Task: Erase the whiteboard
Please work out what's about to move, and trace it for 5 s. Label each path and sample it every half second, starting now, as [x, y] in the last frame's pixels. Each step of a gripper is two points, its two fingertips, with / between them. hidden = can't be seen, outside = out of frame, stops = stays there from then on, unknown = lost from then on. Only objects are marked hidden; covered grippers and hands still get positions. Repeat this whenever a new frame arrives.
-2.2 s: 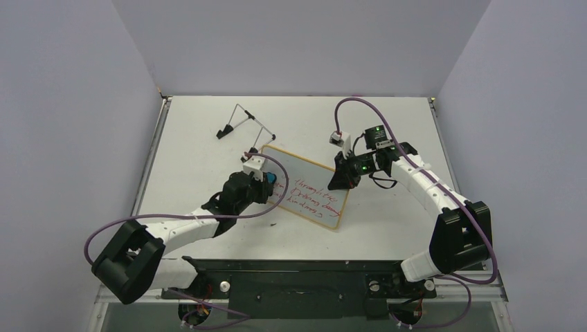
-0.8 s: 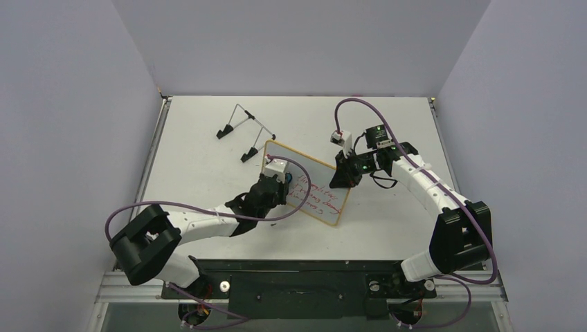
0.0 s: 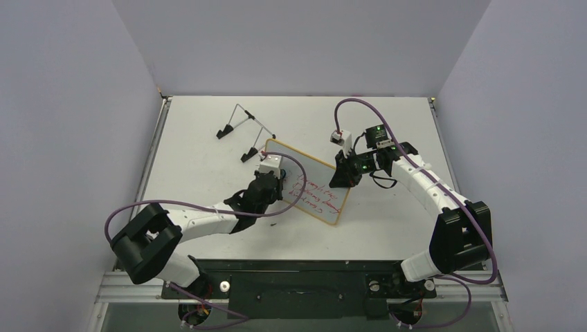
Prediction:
blue eraser: [281, 174] [291, 176] [284, 174] [276, 169] [279, 164] [272, 145] [278, 143] [279, 151] [274, 159] [287, 178] [281, 179]
robot's left gripper: [276, 179]/[281, 180] [285, 180]/[290, 182] [284, 176]/[289, 177] [267, 177]/[272, 178] [277, 168]/[282, 169] [264, 152]/[268, 152] [276, 147]/[281, 148] [279, 154]/[283, 154] [263, 154]/[267, 154] [287, 183]/[291, 185] [274, 182]/[279, 183]

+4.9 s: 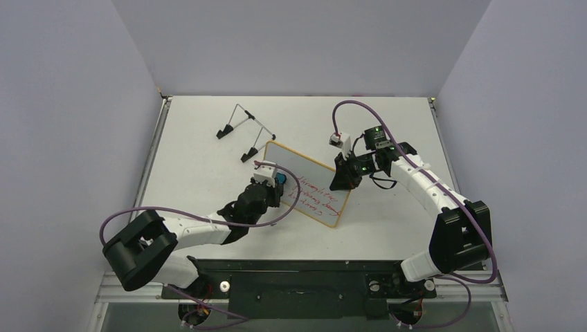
blue eraser: [280, 179] [290, 179] [293, 175] [300, 177] [301, 177] [300, 170] [312, 177] [277, 173] [288, 186] [309, 195] [302, 191]
robot's left gripper: [277, 183]/[281, 184] [287, 183]/[291, 184] [305, 187]/[309, 189] [292, 177]/[297, 178] [305, 186]/[309, 187] [298, 174]/[302, 175] [313, 182]/[317, 184] [271, 172]/[275, 173] [286, 192]/[290, 194] [307, 198]/[311, 200] [296, 193]/[300, 195]

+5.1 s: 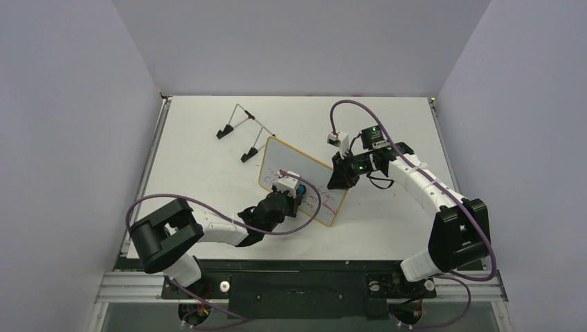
blue eraser: [300, 190] [308, 194] [309, 191] [310, 188] [307, 185] [312, 185] [315, 187] [312, 187] [313, 192] [312, 193] [317, 188]
robot's left gripper: [297, 193]/[301, 195] [306, 199]/[310, 201] [303, 189]/[308, 191] [312, 193]/[316, 196] [303, 187]/[308, 189] [316, 192]/[320, 194] [316, 192]/[319, 195] [312, 190]/[316, 193] [308, 189]/[312, 191] [306, 196]/[310, 199] [312, 187]/[316, 190]

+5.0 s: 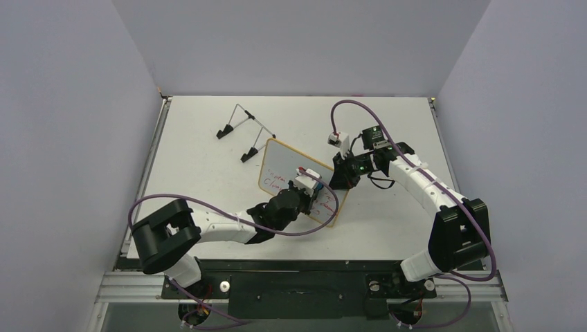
blue eraser: [317, 187] [321, 193] [319, 186] [326, 201] [329, 206] [324, 203] [316, 195] [320, 195] [324, 195] [320, 192] [312, 188]
robot's left gripper: [312, 187]/[317, 190] [315, 194]/[319, 197] [315, 187]/[319, 190] [319, 201]/[323, 204] [327, 204]/[331, 207] [318, 198]/[323, 201] [312, 196]/[317, 198] [331, 199]/[335, 202] [322, 196]/[326, 199] [329, 200]/[333, 203] [321, 199]/[325, 202]

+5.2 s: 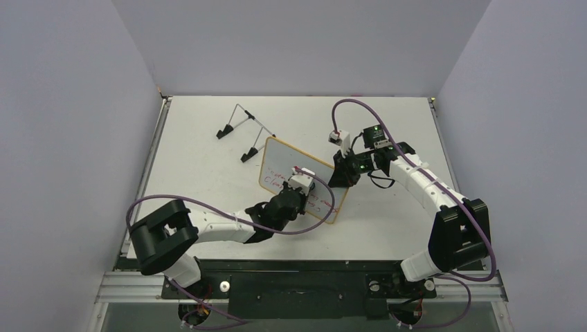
blue eraser: [309, 186] [322, 199] [328, 206] [313, 199] [296, 190] [292, 185] [282, 182] [266, 183] [268, 186] [268, 177] [267, 170]
robot's left gripper: [304, 189]/[308, 191] [316, 199]/[320, 202] [331, 206]/[335, 209] [310, 194]/[314, 197] [281, 181]/[286, 183] [298, 191]/[302, 193] [273, 178]/[277, 180] [263, 189]/[267, 191] [266, 188]/[270, 190] [261, 180]/[265, 182] [262, 169]/[266, 171]

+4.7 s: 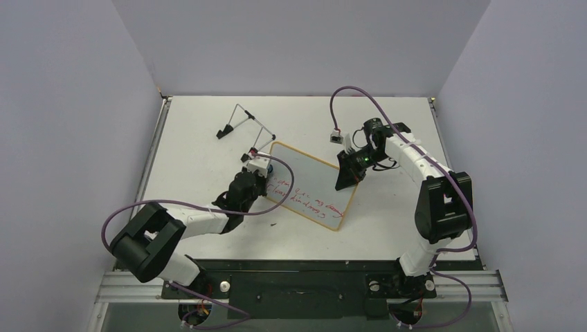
blue eraser: [268, 171] [266, 170] [267, 170] [270, 171] [272, 172] [277, 176] [281, 180] [281, 182] [272, 181] [281, 185] [277, 178]
robot's left gripper: [262, 172]/[267, 174] [261, 170]/[266, 171] [258, 180]/[263, 181] [267, 195]/[271, 196] [267, 174]/[271, 176] [277, 184]/[281, 185] [268, 179]/[272, 180] [281, 185]/[285, 187] [267, 184]/[271, 186] [276, 189]/[280, 190] [273, 182]/[278, 184]

